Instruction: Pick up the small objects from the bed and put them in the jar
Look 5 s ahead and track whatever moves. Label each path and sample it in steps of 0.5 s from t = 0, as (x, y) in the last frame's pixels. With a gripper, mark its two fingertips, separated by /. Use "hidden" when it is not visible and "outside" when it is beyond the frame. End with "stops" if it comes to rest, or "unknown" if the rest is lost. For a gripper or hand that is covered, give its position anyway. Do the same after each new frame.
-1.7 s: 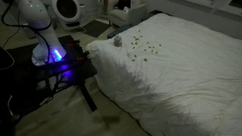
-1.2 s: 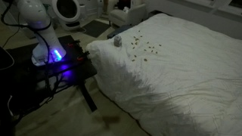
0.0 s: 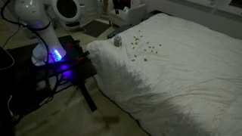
gripper: (118, 14)/(116, 9) (123, 21)/(125, 14) (126, 27)/(131, 20) (129, 35)/(135, 29) (131, 42)/(136, 36) (129, 50)/(133, 44) (133, 54)/(135, 48) (133, 58)/(135, 51) (133, 61)/(134, 55) (134, 62)/(135, 58) (135, 62)/(135, 59)

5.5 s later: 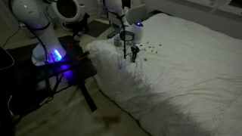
small brown nut: (133, 61) (135, 59) (138, 52) (135, 39) (128, 33) (123, 31) (119, 32) (117, 33) (117, 34) (118, 36) (119, 37)
gripper: (134, 62)/(134, 61) (136, 61)/(136, 61) (139, 53)/(139, 53) (136, 39)/(136, 39) (128, 33)/(128, 33) (122, 31)/(122, 31) (119, 33)/(119, 32) (117, 34)/(117, 33) (117, 34)/(117, 34) (119, 36)/(119, 36) (120, 38)/(119, 36)

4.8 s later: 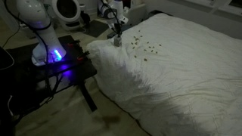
gripper: (120, 37)/(119, 37) (119, 38)/(119, 37) (118, 36)/(118, 36) (121, 29)/(121, 29) (127, 26)/(127, 26) (131, 31)/(131, 28) (131, 32)/(130, 26) (132, 35)/(130, 29) (133, 36)/(131, 30) (135, 36)/(133, 30) (139, 38)/(137, 33)

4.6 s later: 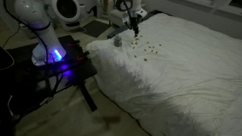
small brown nut: (133, 48) (133, 48) (133, 48) (133, 48) (133, 48) (133, 48) (134, 48) (134, 48) (136, 47) (137, 46) (138, 41)
gripper: (136, 36)/(134, 31) (139, 38)/(136, 33) (137, 41)/(134, 36) (135, 43)/(132, 39) (134, 46)/(132, 41) (135, 48)/(132, 43) (135, 49)/(132, 44) (135, 48)/(133, 46) (135, 48)/(134, 47) (137, 46)/(137, 46) (140, 41)/(140, 41)

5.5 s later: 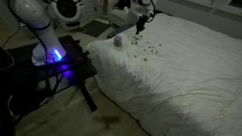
small brown nut: (137, 34) (130, 34) (125, 33) (121, 31) (120, 31) (120, 32) (119, 32) (118, 32) (117, 34) (117, 34) hidden
gripper: (137, 34)/(137, 34) (131, 35)/(131, 35) (125, 33)/(125, 33) (121, 31)/(121, 31) (120, 32)/(120, 32) (120, 32)/(120, 32) (119, 32)/(119, 32) (118, 32)/(118, 32) (117, 34)/(117, 34) (118, 35)/(117, 35) (119, 36)/(117, 35)

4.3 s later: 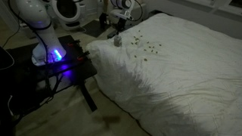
gripper: (117, 35)/(117, 35) (118, 35)/(118, 35) (120, 36)/(116, 34) (124, 32)/(117, 30) (128, 28)/(122, 26) (130, 30)/(126, 28) (132, 33)/(130, 31) (134, 37)/(132, 35) (136, 41)/(135, 38) (134, 43)/(133, 40) (134, 43)/(133, 40)

